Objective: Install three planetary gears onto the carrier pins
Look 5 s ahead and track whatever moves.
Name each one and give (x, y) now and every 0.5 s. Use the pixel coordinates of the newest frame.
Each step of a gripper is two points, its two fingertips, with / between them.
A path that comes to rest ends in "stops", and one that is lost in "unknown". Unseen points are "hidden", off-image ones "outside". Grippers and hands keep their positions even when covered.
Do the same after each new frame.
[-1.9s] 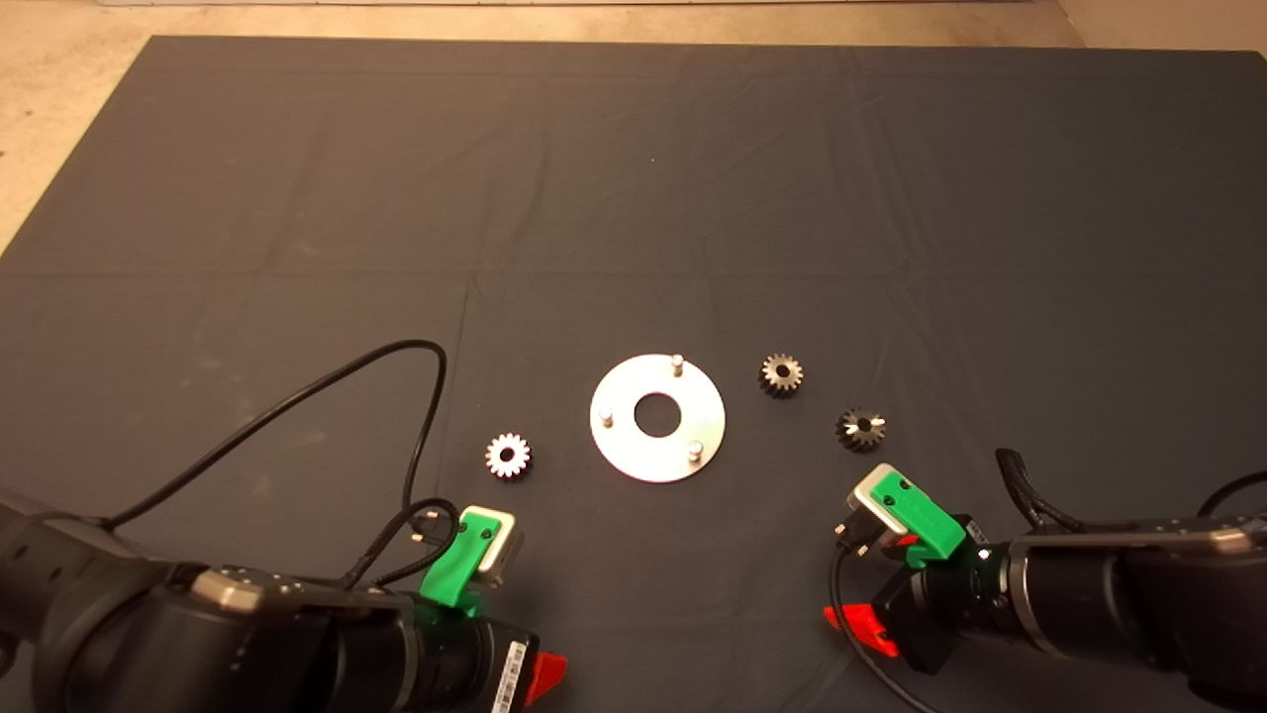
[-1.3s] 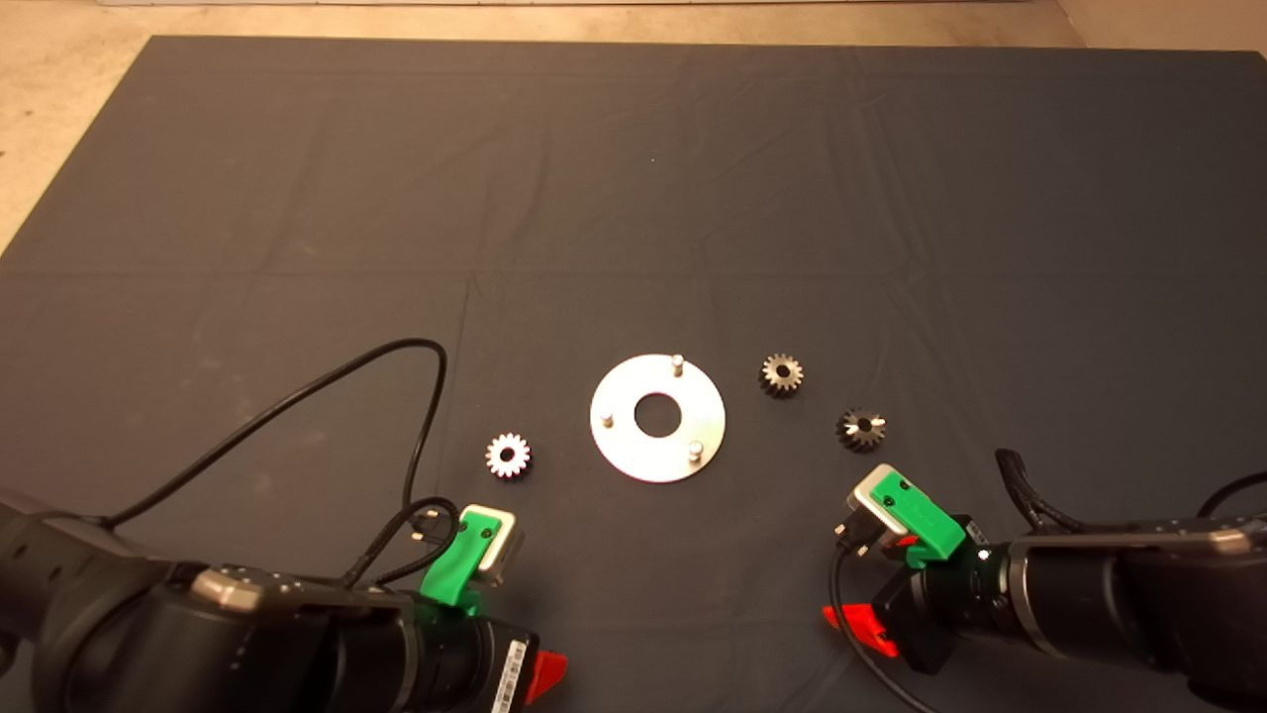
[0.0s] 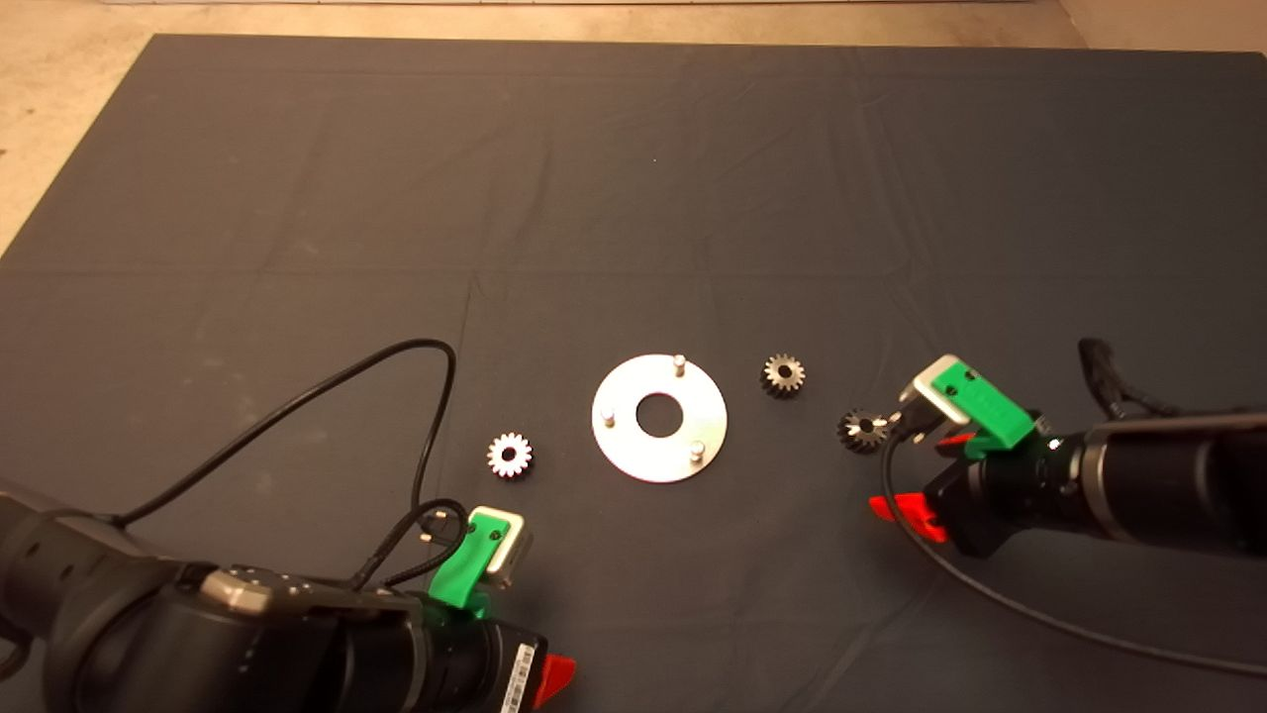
robot's left gripper: (485, 641)/(559, 665) (503, 645)/(577, 673) (507, 645)/(581, 673) stops
robot's right gripper: (877, 505)/(935, 459) (914, 473)/(977, 433) (882, 441)/(939, 407) (848, 464)/(901, 428) (852, 454)/(904, 418) (852, 440)/(905, 407) (844, 449)/(896, 416) (839, 454)/(884, 425) (843, 451)/(882, 426) (849, 446)/(878, 428) (851, 444)/(878, 427)

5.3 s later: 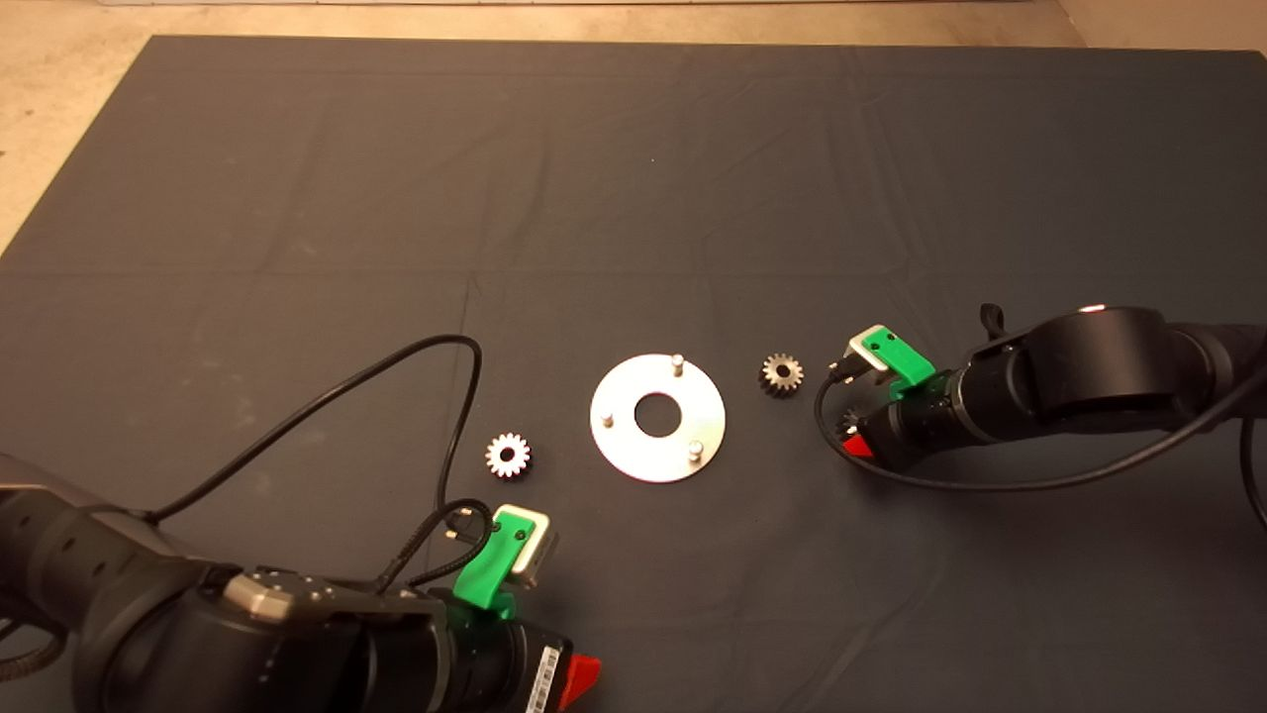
dark metal gear: (859, 428) (859, 428) (857, 437) (848, 453) (826, 434) (768, 429) (711, 424) (701, 440) (699, 458) (704, 454) (707, 448)
robot's right gripper: (852, 442)/(878, 427) (853, 441)/(877, 427) (854, 446)/(876, 432) (851, 483)/(871, 463) (819, 466)/(837, 442) (741, 448)/(760, 425) (697, 446)/(716, 422) (700, 452)/(718, 427) (699, 493)/(716, 469) (701, 480)/(718, 456) (703, 470)/(721, 447)

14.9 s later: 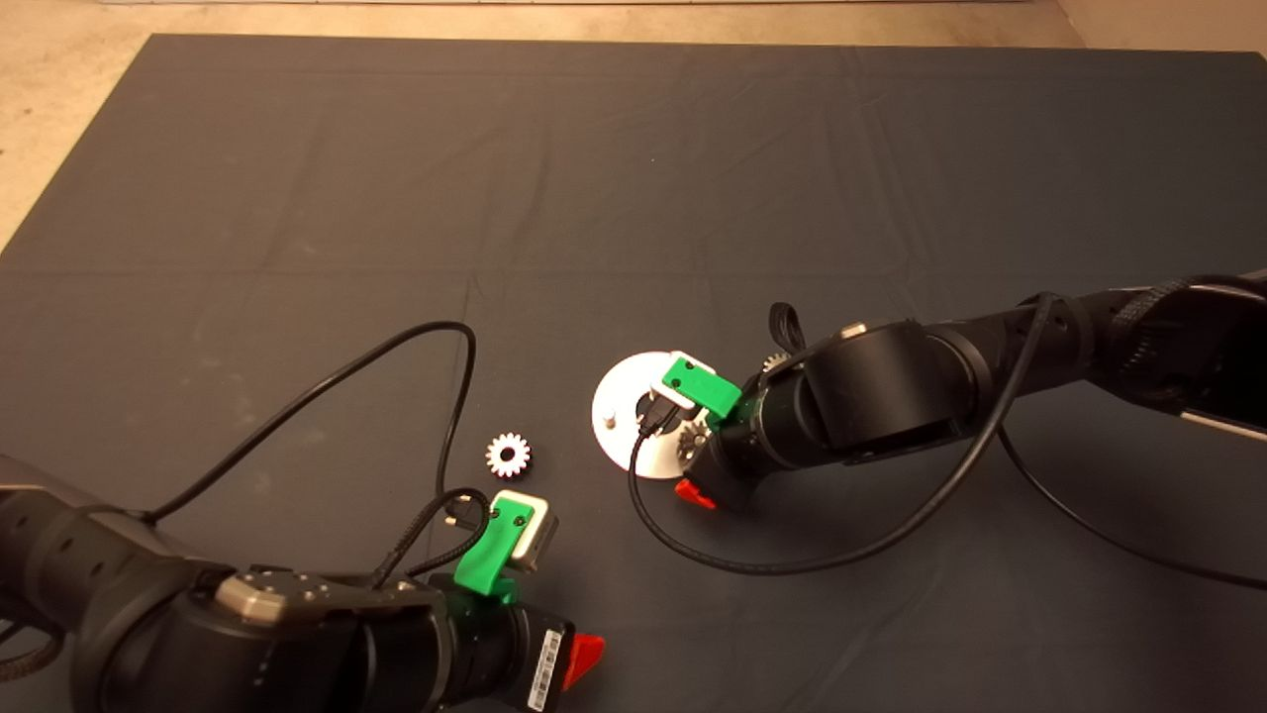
robot's right gripper: (682, 482)/(723, 426) (698, 464)/(741, 404) (750, 404)/(799, 351) (778, 369)/(831, 328) (772, 373)/(825, 335) (756, 395)/(805, 360) (767, 395)/(816, 359) stops

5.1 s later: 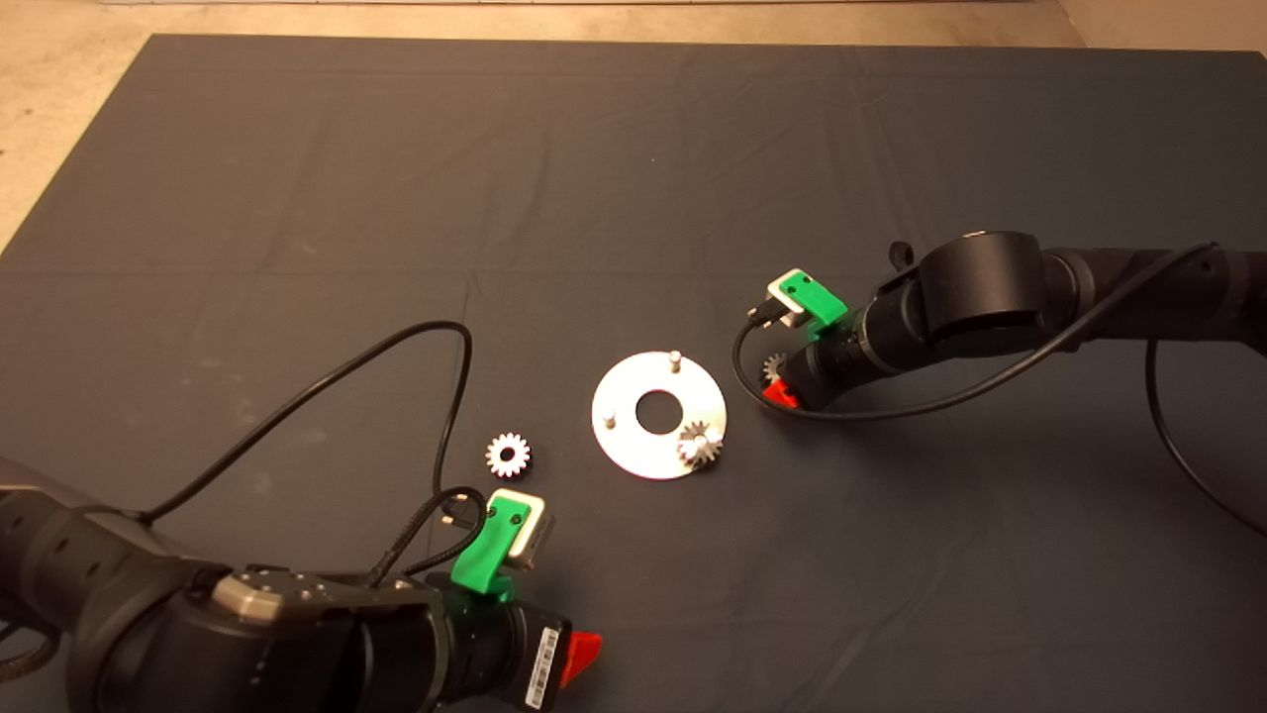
dark metal gear: (782, 374) (782, 374) (782, 374) (781, 374) (780, 374) (780, 373) (780, 372) (780, 370) (779, 358) (779, 344) (778, 335)
robot's right gripper: (766, 397)/(815, 363) (765, 395)/(814, 362) (768, 394)/(811, 364) (771, 394)/(808, 369) (771, 391)/(801, 371) (770, 387)/(798, 369) (771, 384)/(796, 368) (772, 383)/(795, 368) (773, 385)/(794, 371) (771, 383)/(791, 368) (767, 343)/(788, 328)

